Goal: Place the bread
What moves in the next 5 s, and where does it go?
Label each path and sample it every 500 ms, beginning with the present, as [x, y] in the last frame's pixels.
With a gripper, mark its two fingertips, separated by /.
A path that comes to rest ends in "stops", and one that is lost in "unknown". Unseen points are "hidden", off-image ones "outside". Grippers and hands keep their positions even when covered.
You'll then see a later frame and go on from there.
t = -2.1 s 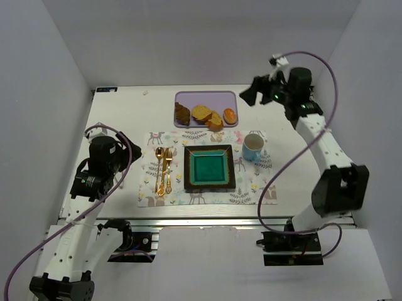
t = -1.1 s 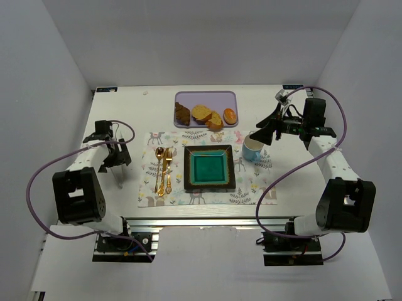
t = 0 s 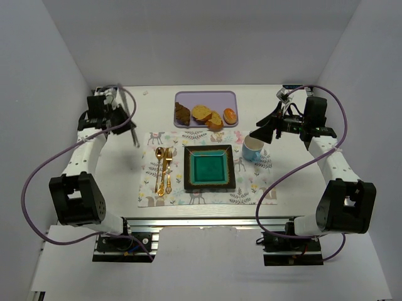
metal tongs: [128, 115] [152, 114] [177, 112] [198, 111] [200, 112] [200, 113] [195, 114] [196, 137] [209, 161] [207, 161] [191, 131]
flat bread slice: [202, 113] [202, 113] [202, 113] [202, 113] [202, 113] [202, 113] [202, 115] [207, 129] [220, 157] [222, 163] [222, 163]
robot's left gripper: [133, 127]/[136, 125] [174, 109]/[180, 106] [195, 109]/[204, 109] [195, 116]/[204, 119] [193, 123]/[201, 126] [194, 123]/[199, 125] [191, 111]/[196, 113] [188, 146]/[193, 148] [199, 170]/[205, 174] [192, 167]/[202, 171] [184, 129]/[191, 127]

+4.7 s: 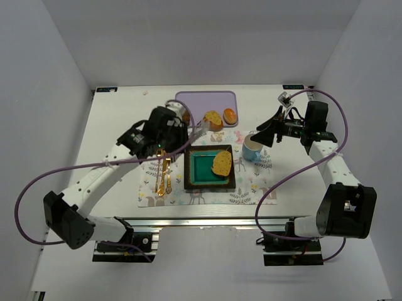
metal tongs: [190, 139] [193, 124] [195, 120] [197, 122] [196, 116] [188, 136] [183, 159] [188, 137] [204, 114] [215, 114] [214, 115]
thick bread slice: [214, 121] [214, 121] [214, 121] [214, 121] [215, 111] [212, 132] [210, 157] [210, 163] stops
robot's left gripper: [183, 146]/[191, 147] [190, 126]/[197, 124] [190, 126]/[198, 124] [194, 130]/[199, 129] [194, 126]/[199, 125] [186, 132]/[191, 131] [177, 168]/[182, 167] [173, 149]/[182, 147] [197, 121]/[205, 118] [207, 122]/[216, 118] [208, 123]/[217, 119]

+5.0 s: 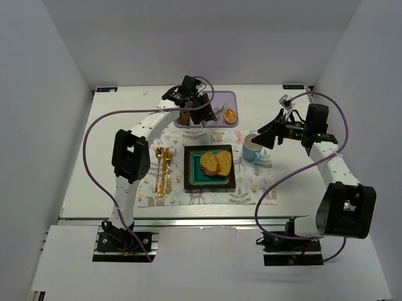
metal tongs: [214, 115] [216, 116] [218, 118] [217, 119] [200, 136] [187, 151] [181, 162] [178, 159] [147, 147] [118, 149] [112, 157]
small orange bun: [230, 116] [230, 116] [229, 116] [228, 112] [215, 123] [202, 137] [193, 150] [192, 154] stops
robot's left gripper: [208, 123]/[216, 119] [210, 123]/[219, 119] [211, 128]/[220, 124] [214, 129]/[219, 127] [200, 134]/[206, 132] [179, 173]/[185, 171] [173, 174]/[182, 169] [170, 165]/[180, 161] [159, 159]/[160, 159] [109, 162]/[113, 160] [108, 172]/[123, 167]

